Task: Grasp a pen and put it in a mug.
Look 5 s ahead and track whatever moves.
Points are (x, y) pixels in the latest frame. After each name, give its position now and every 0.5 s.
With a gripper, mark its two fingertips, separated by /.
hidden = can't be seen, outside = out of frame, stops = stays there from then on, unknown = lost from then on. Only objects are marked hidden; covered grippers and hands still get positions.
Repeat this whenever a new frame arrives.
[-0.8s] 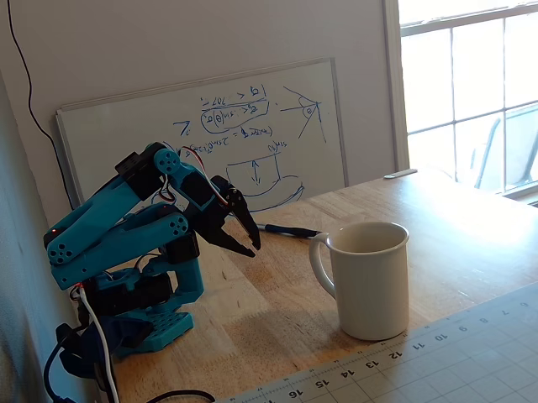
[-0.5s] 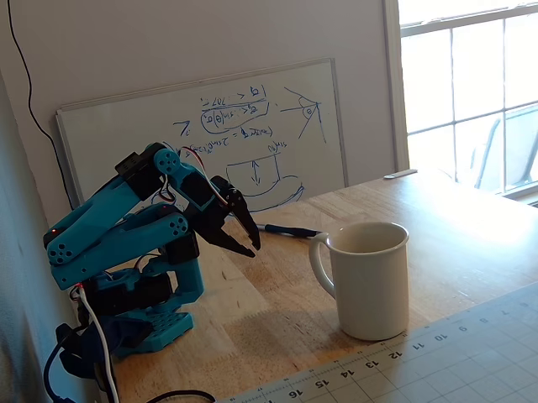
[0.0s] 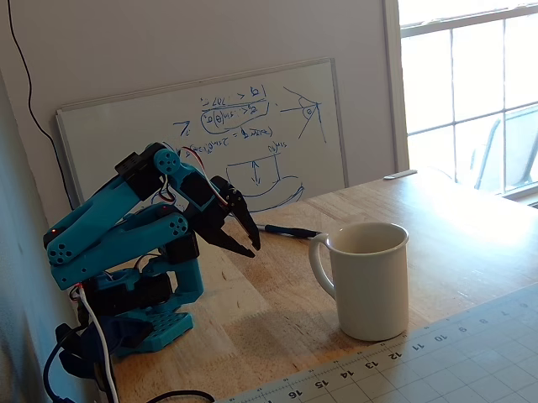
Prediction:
black gripper: (253, 256)/(258, 249) (254, 239)/(259, 233) (274, 206)/(283, 200) (286, 196)/(306, 182) (291, 213)/(312, 199) (288, 226)/(309, 213) (282, 232)/(305, 222) (284, 240)/(305, 229) (288, 240)/(298, 234) (292, 241)/(301, 236) (298, 235)/(308, 229)

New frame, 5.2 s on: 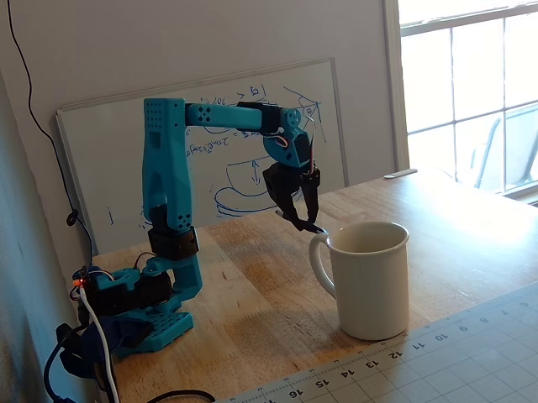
blue and silver pen: (301, 223) (318, 174) (342, 160) (366, 146) (384, 144) (381, 186) (378, 229) (376, 263) stops
black gripper: (301, 230)/(311, 224) (316, 184)/(323, 178) (341, 174)/(346, 170) (366, 165)/(370, 161) (385, 156)/(387, 154) (380, 153)/(383, 151) (375, 150)/(379, 148) (361, 154)/(365, 153) (313, 189)/(316, 185) (273, 224)/(275, 219) (262, 259)/(264, 253)

